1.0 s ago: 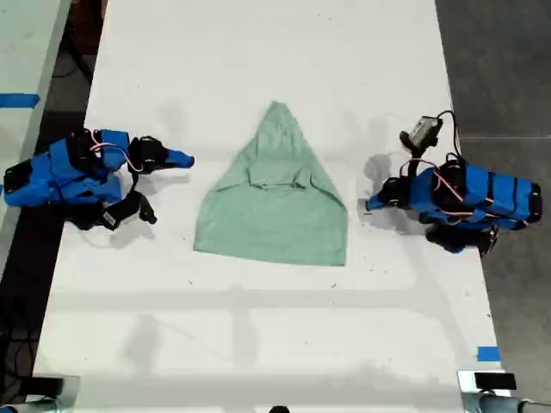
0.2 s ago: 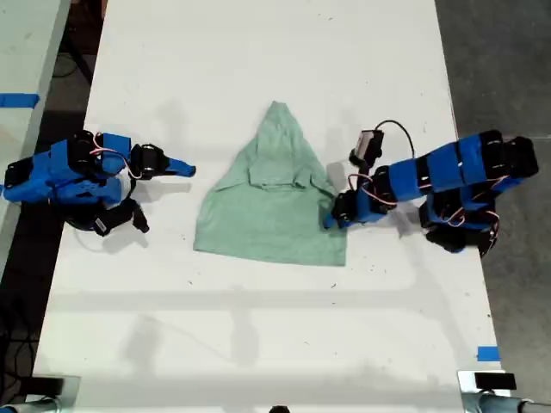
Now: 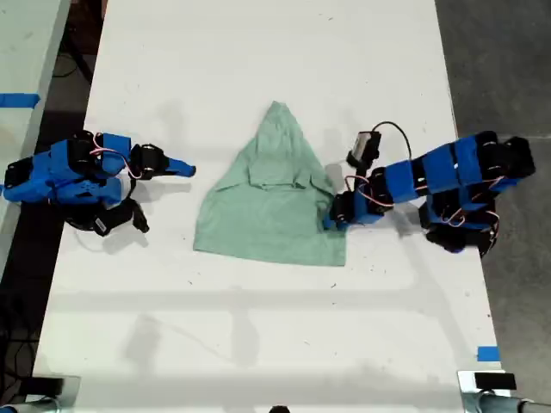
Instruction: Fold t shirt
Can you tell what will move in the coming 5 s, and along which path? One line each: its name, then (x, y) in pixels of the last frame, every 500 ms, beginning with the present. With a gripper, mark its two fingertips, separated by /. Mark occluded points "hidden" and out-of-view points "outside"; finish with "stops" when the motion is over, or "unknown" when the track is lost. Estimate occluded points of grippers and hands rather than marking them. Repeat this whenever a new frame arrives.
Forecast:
robot's right gripper: (332, 223)/(340, 225) (349, 224)/(368, 228) (350, 219)/(353, 220) (297, 223)/(300, 223) (321, 215)/(334, 216) (366, 214)/(367, 215) stops

